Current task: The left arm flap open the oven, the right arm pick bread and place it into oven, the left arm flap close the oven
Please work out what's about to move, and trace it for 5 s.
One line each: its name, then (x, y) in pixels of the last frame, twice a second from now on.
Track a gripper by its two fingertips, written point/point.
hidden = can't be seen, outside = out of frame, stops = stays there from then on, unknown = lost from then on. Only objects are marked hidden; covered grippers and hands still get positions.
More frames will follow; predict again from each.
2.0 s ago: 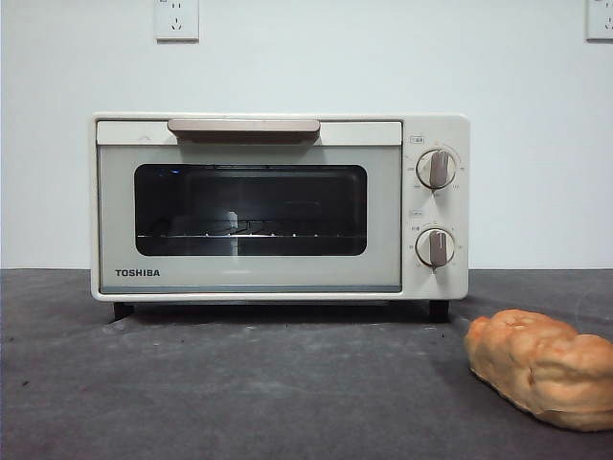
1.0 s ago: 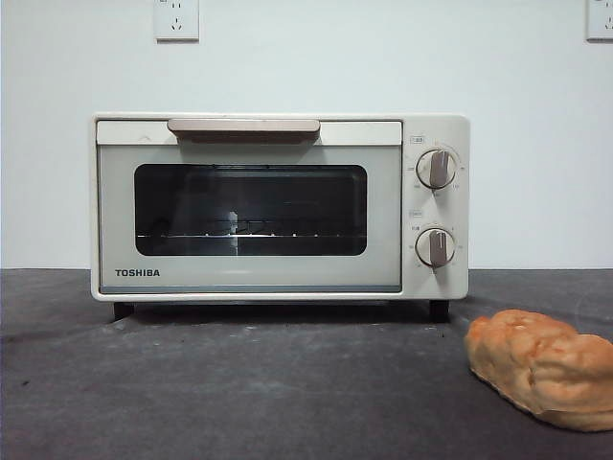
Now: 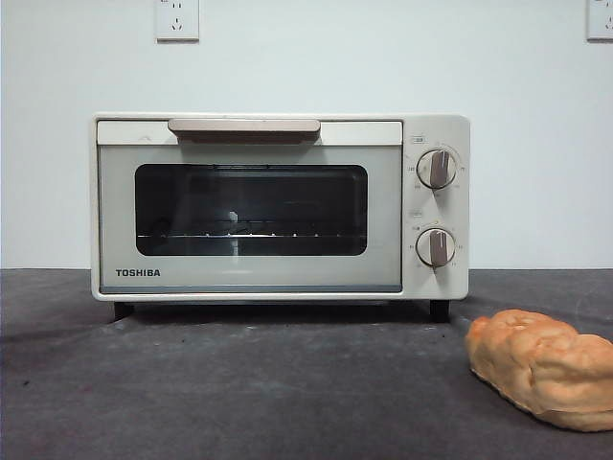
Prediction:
golden bread loaf: (550, 370) (550, 370) (550, 370) (550, 370) (550, 365) (564, 230) (578, 75) (581, 50) (581, 50) (581, 50) (576, 51)
toaster oven door with window and handle: (249, 206) (249, 206) (249, 206) (249, 206) (249, 206) (249, 206) (249, 206) (249, 206) (248, 208) (234, 238) (233, 319)
left gripper: outside outside outside outside outside outside (196, 62)/(202, 57) (226, 110)/(232, 105) (236, 127)/(243, 124) (217, 195)/(225, 192) (211, 156)/(220, 152)
right gripper: outside outside (508, 247)/(594, 275) (469, 336)/(566, 332) (499, 352)/(567, 337) (511, 215)/(576, 201) (534, 65)/(588, 50) (541, 41)/(594, 25) (541, 41)/(594, 25) (541, 41)/(594, 25) (535, 41)/(588, 26)

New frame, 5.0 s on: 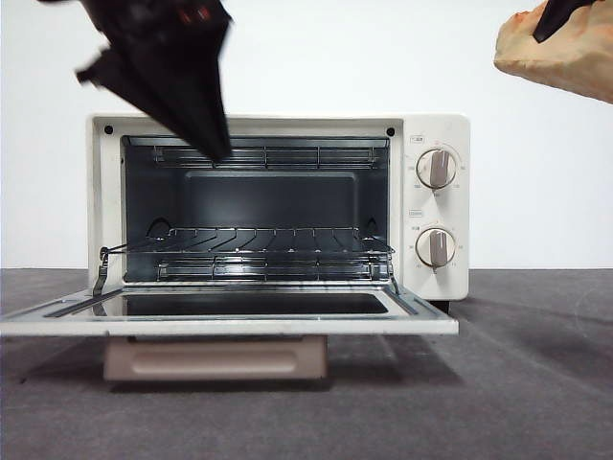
golden bread loaf: (578, 50) (524, 83) (324, 160) (264, 199) (270, 219) (265, 223) stops
left gripper: (218, 160)/(227, 156) (42, 71)/(50, 65) outside outside outside outside outside outside outside (24, 135)/(33, 128) (2, 233)/(7, 228)
right gripper: (537, 40)/(590, 25) (474, 70)/(537, 54) (292, 133)/(349, 140) (249, 174)/(292, 188) (252, 198)/(302, 213) (240, 177)/(310, 199) (240, 84)/(315, 115) (325, 8)/(371, 26) (446, 55)/(451, 52) (468, 39)/(467, 32) (489, 44)/(486, 37)

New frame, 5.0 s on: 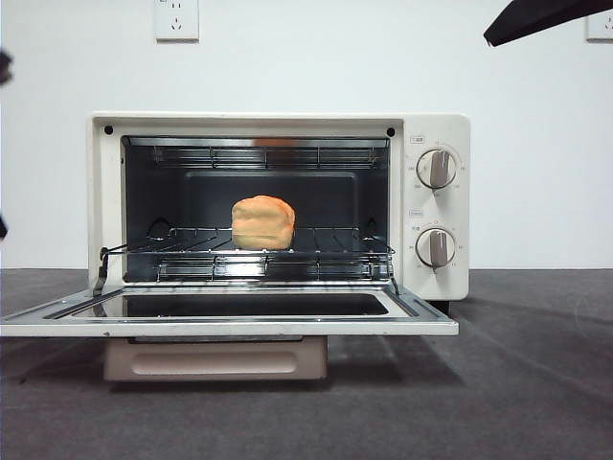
golden bread loaf: (263, 223) (263, 223) (263, 223) (267, 221) (269, 210) (271, 205) (272, 213) stops
toaster oven door with window and handle: (233, 320) (233, 320) (233, 320) (236, 314) (235, 264) (242, 216) (250, 206) stops
left gripper: (1, 238)/(6, 232) (12, 312)/(21, 307) (37, 348)/(46, 343) (44, 354)/(53, 348) (65, 312)/(72, 306) (93, 240)/(98, 234) (102, 206)/(106, 200) (71, 45)/(75, 39) outside outside outside
right gripper: (489, 44)/(487, 37) (490, 42)/(488, 35) (490, 42)/(488, 35) (490, 42)/(488, 35) (490, 42)/(488, 35) (491, 43)/(488, 36) (496, 46)/(492, 39) (503, 44)/(500, 37) (494, 34)/(490, 27) (483, 24)/(480, 18) (467, 10)/(464, 3)

